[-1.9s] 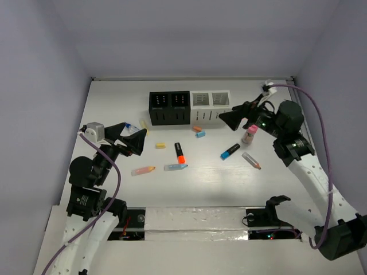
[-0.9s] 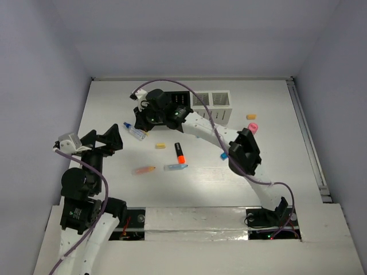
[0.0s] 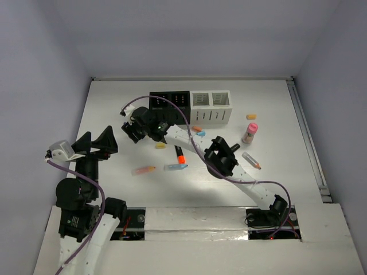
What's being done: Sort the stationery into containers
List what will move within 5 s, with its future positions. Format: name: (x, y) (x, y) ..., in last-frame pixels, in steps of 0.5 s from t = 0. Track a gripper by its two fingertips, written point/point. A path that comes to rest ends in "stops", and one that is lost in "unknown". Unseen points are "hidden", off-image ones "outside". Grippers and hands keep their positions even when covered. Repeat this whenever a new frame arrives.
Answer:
clear spray bottle with blue cap: hidden hidden (132, 139) hidden (144, 152) (142, 143) (154, 93) (158, 77) (159, 87) (161, 99) (163, 103)
left gripper: (89, 132)/(110, 125) (91, 131)/(112, 125) (91, 131)/(112, 125) (92, 131)/(113, 126) (92, 131)/(113, 126) (92, 131)/(114, 126) (94, 130)/(115, 126) (95, 129)/(117, 125) (96, 129)/(118, 125) (97, 129)/(118, 125) (101, 127)/(122, 124)
right gripper: (123, 128)/(136, 143) (123, 130)/(136, 145) (127, 137)/(140, 149) (131, 146)/(146, 160) (133, 149)/(143, 158) (133, 139)/(140, 147) (148, 92)/(156, 95) (153, 77)/(161, 76) (154, 88)/(162, 87) (154, 88)/(167, 85) (184, 101)/(197, 100)

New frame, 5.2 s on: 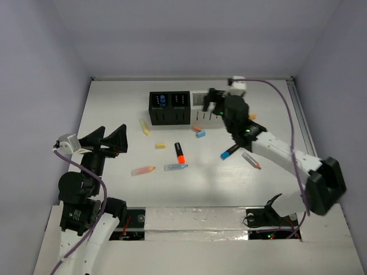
bottle with pink cap: hidden (249, 133) (249, 132) (244, 124) (221, 94) (205, 95) (202, 95) hidden (202, 101) stops
black highlighter with orange cap: (179, 153) (179, 153) (179, 153) (179, 153) (179, 153) (179, 153) (179, 153) (179, 153) (179, 153) (181, 153) (180, 144)
left gripper: (104, 126)/(125, 124) (114, 113)/(128, 109) (114, 107)/(127, 102) (113, 110)/(128, 106) (116, 125)/(137, 122) (117, 125)/(139, 124) (119, 125)/(141, 125) stops
right gripper: (204, 111)/(216, 114) (240, 127)/(252, 132) (238, 132)/(248, 136) (238, 126)/(247, 130) (220, 99)/(227, 102) (202, 97)/(211, 99) (197, 101)/(206, 102) (192, 110)/(201, 111) (177, 146)/(185, 146) (176, 148)/(184, 147) (176, 140)/(182, 138)

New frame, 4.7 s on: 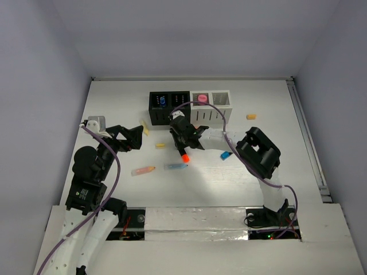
black highlighter with orange cap: (182, 152) (179, 139) (220, 95) (222, 95) (220, 101) stops
black highlighter with blue cap: (230, 151) (230, 151) (230, 151) (230, 151) (230, 151) (230, 151) (230, 151) (230, 151) (229, 150) (228, 150) (226, 119)
left gripper: (120, 125)/(142, 125) (120, 125)/(142, 125) (120, 125)/(142, 125) (126, 124)/(148, 126) (135, 122)/(155, 128) (140, 124)/(158, 131) (142, 127)/(158, 134) stops
right gripper: (177, 147)/(183, 146) (175, 135)/(181, 133) (217, 94)/(224, 95) (219, 92)/(227, 93) (216, 94)/(225, 97) (220, 115)/(230, 118) (222, 144)/(233, 147) (221, 149)/(231, 153) (222, 146)/(232, 148) (224, 145)/(232, 146) (223, 116)/(230, 118)

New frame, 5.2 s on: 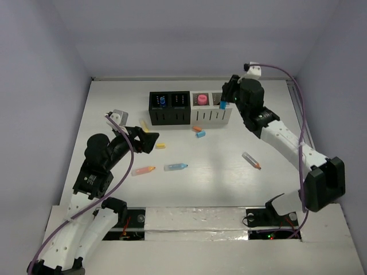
black highlighter with blue cap: (224, 99) (219, 91) (216, 97) (216, 101) hidden (216, 101) stops
yellow pencil-shaped highlighter: (144, 127) (144, 127) (144, 127) (144, 127) (144, 127) (144, 127) (144, 127) hidden hidden (160, 141) (164, 139)
left gripper: (140, 127)/(159, 133) (140, 126)/(159, 133) (140, 125)/(159, 133) (139, 125)/(159, 132) (133, 125)/(153, 130) (123, 125)/(143, 127) (119, 124)/(139, 125) (119, 124)/(139, 124) (119, 124)/(139, 124) (122, 123)/(141, 124) (129, 120)/(150, 126)
right gripper: (222, 97)/(228, 99) (215, 90)/(222, 92) (213, 94)/(221, 96) (209, 100)/(217, 103) (188, 120)/(197, 125) (159, 145)/(170, 146) (148, 146)/(157, 142) (144, 141)/(154, 139) (144, 139)/(152, 137) (153, 144)/(159, 142) (164, 145)/(169, 142)

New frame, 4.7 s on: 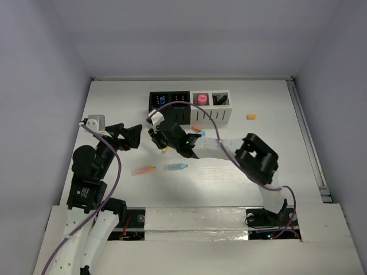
yellow pencil-shaped highlighter: (160, 141) (168, 138) (171, 138) (168, 139) (165, 140) (162, 138) (160, 137) (161, 139) (162, 140) (164, 142) (163, 151)
left gripper: (123, 123)/(142, 124) (132, 118)/(156, 127) (141, 118)/(165, 129) (150, 126)/(165, 131) (154, 130)/(163, 131) (153, 131)/(158, 129) (153, 132)/(154, 129) (153, 133)/(155, 131) (153, 134)/(156, 133) (154, 134)/(158, 136) (156, 138)/(161, 142)
right gripper: (158, 147)/(164, 146) (168, 144)/(173, 140) (172, 143)/(176, 137) (169, 145)/(173, 138) (168, 146)/(171, 138) (170, 148)/(170, 136) (170, 149)/(169, 135) (164, 147)/(164, 136) (161, 146)/(162, 137) (163, 147)/(165, 139) (168, 155)/(170, 148)

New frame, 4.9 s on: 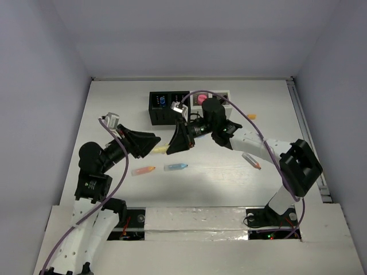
yellow pencil-shaped highlighter: (162, 149) (168, 158) (173, 166) (172, 161) (172, 155) (160, 136) (145, 112) (135, 106) stops
left gripper: (155, 134)/(161, 139) (161, 152)/(165, 156) (167, 168)/(169, 172) (167, 164)/(170, 168) (167, 160)/(170, 163) (155, 142)/(159, 143) (141, 120)/(147, 120) (132, 114)/(139, 115) stops
right gripper: (167, 154)/(169, 146) (173, 162)/(175, 155) (177, 169)/(178, 162) (176, 168)/(176, 157) (175, 166)/(176, 150) (172, 163)/(177, 154) (168, 159)/(177, 160) (163, 151)/(174, 159) (161, 143)/(175, 157) (164, 142)/(178, 156) (165, 148)/(175, 157)

